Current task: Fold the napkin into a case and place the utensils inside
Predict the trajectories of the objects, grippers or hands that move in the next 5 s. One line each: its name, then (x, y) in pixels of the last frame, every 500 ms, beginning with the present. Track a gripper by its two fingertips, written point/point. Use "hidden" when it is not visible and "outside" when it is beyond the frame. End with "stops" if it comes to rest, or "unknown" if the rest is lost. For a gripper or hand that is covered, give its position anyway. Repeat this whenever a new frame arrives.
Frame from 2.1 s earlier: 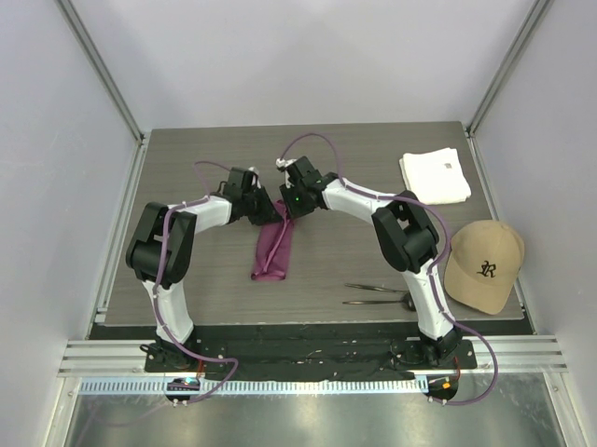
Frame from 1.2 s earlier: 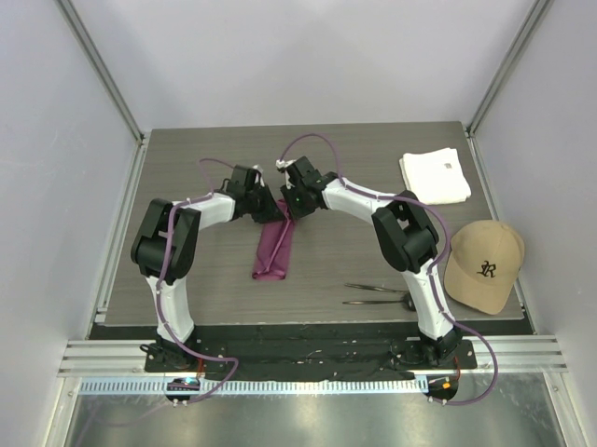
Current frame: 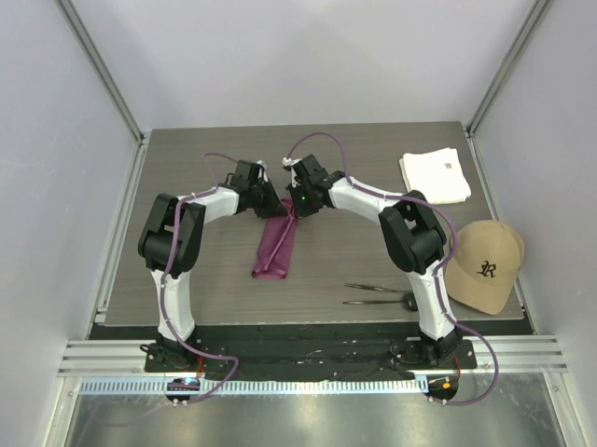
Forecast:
robot's right gripper: (296, 217)/(296, 217) (301, 209)/(301, 209) (295, 209)/(295, 209) (298, 218)/(298, 218) (305, 215)/(306, 215) (299, 206)/(306, 204) (297, 210)/(301, 208) (298, 207)/(302, 205) (298, 202)/(298, 202) (295, 200)/(295, 200) (296, 207)/(297, 206)

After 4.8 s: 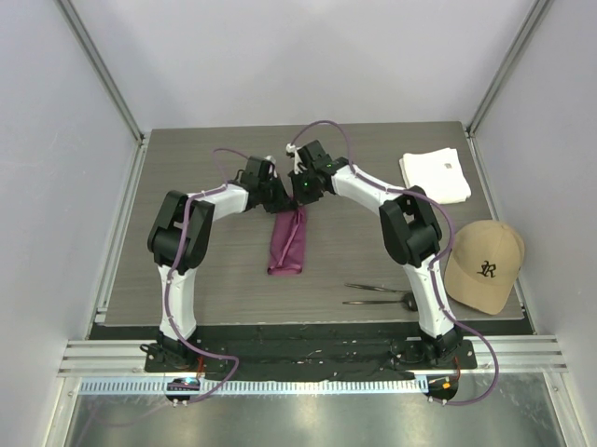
robot's left gripper: (294, 208)/(295, 208) (290, 210)/(292, 209) (279, 218)/(288, 214) (281, 243)/(296, 245) (266, 256)/(285, 260) (271, 265)/(285, 267) (273, 265)/(279, 266) (281, 266)/(281, 266) (295, 268)/(295, 268) (293, 272)/(293, 272) (298, 273)/(298, 273)
robot's right gripper: (295, 206)/(295, 206) (293, 209)/(299, 207) (299, 208)/(312, 206) (307, 235)/(317, 237) (299, 245)/(301, 246) (294, 254)/(294, 255) (292, 266)/(292, 266) (293, 268)/(293, 268) (293, 268)/(293, 268) (299, 271)/(299, 271) (299, 275)/(299, 275)

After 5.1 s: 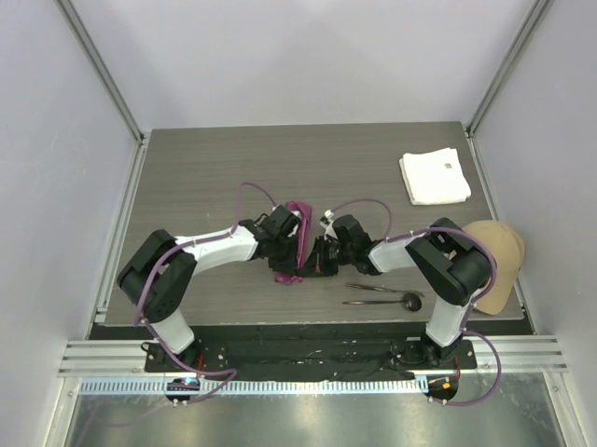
purple cloth napkin: (295, 241) (302, 241) (301, 242) (301, 242) (311, 247) (316, 249) (318, 249) (313, 245) (293, 249) stops
robot's left gripper: (298, 274)/(298, 274) (305, 274)/(308, 274) (301, 253)/(306, 254) (297, 254)/(298, 254) (310, 265)/(310, 265) (306, 262)/(307, 262) (301, 252)/(301, 252) (298, 273)/(298, 273) (305, 273)/(307, 273) (303, 268)/(323, 274) (298, 273)/(313, 279)
robot's right gripper: (300, 275)/(300, 275) (316, 265)/(316, 265) (315, 258)/(315, 258) (314, 263)/(314, 263) (309, 272)/(309, 272) (315, 271)/(315, 271) (337, 256)/(339, 256) (324, 261)/(325, 261) (322, 253)/(322, 253) (319, 268)/(320, 268) (319, 267)/(319, 268)

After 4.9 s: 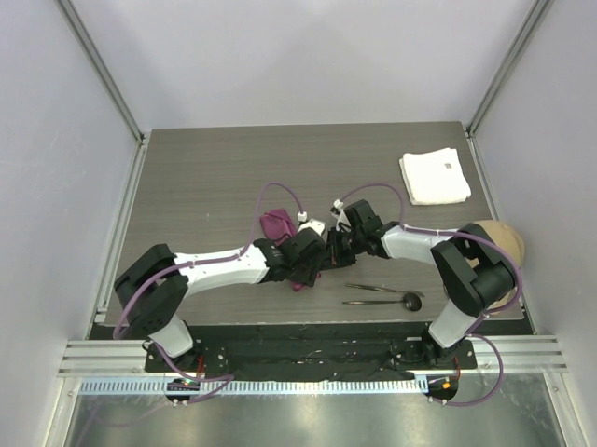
robot's left gripper: (298, 272)/(313, 277) (306, 274)/(313, 276) (306, 274)/(306, 274) (310, 269)/(310, 269) (308, 272)/(308, 272) (305, 274)/(315, 277) (288, 229)/(291, 229) (288, 251)/(290, 251) (283, 226)/(294, 223) (279, 231)/(287, 230) (282, 231)/(288, 230)
robot's right gripper: (319, 268)/(319, 268) (319, 267)/(320, 267) (315, 270)/(315, 270) (310, 273)/(310, 273) (310, 276)/(310, 276) (319, 258)/(320, 258) (309, 241)/(312, 242) (302, 249)/(304, 249) (299, 244)/(300, 244) (297, 239)/(297, 239) (297, 240)/(297, 240)

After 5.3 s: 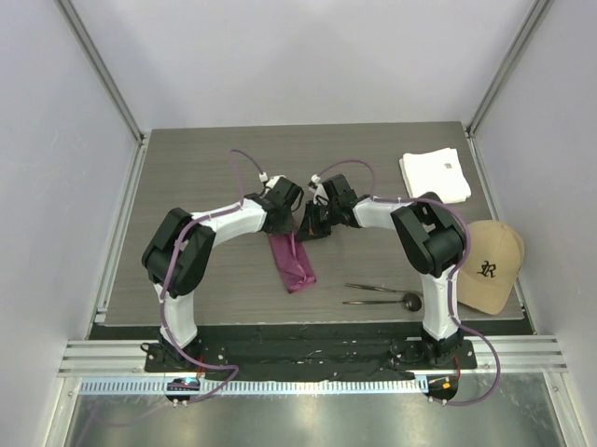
robot's left gripper: (284, 231)/(286, 231) (289, 231)/(289, 231) (292, 229)/(292, 229) (295, 227)/(295, 227) (296, 229)/(299, 228) (286, 211)/(313, 210) (292, 230)/(318, 237) (287, 237)/(308, 243) (292, 240)/(303, 242) (295, 242)/(295, 242) (304, 224)/(304, 224)
robot's right gripper: (296, 240)/(296, 240) (295, 240)/(295, 240) (295, 240)/(295, 240) (295, 240)/(295, 240) (312, 245)/(312, 245) (319, 243)/(319, 243) (343, 245)/(343, 245) (344, 249)/(344, 250) stops

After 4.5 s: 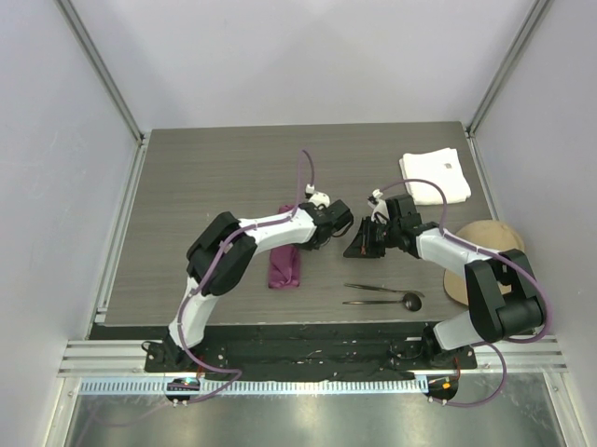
purple cloth napkin: (285, 248) (293, 245) (304, 241) (315, 237) (309, 242) (303, 243) (298, 245) (298, 244) (298, 242) (299, 219) (315, 217)
robot's left gripper: (295, 242)/(295, 242) (304, 224)/(304, 224) (318, 233)/(318, 233) (319, 221)/(319, 221) (308, 229)/(308, 229) (286, 236)/(291, 231) (283, 206)/(288, 202) (294, 214)/(298, 211) (288, 215)/(292, 212) (282, 198)/(288, 195) (308, 223)/(313, 221)
robot's right gripper: (346, 254)/(346, 254) (345, 252)/(346, 252) (343, 241)/(343, 241) (328, 249)/(329, 249) (309, 257)/(309, 257) (295, 264)/(295, 264) (305, 239)/(306, 239) (293, 268)/(293, 268) (301, 274)/(302, 274) (326, 241)/(327, 241) (339, 225)/(345, 225)

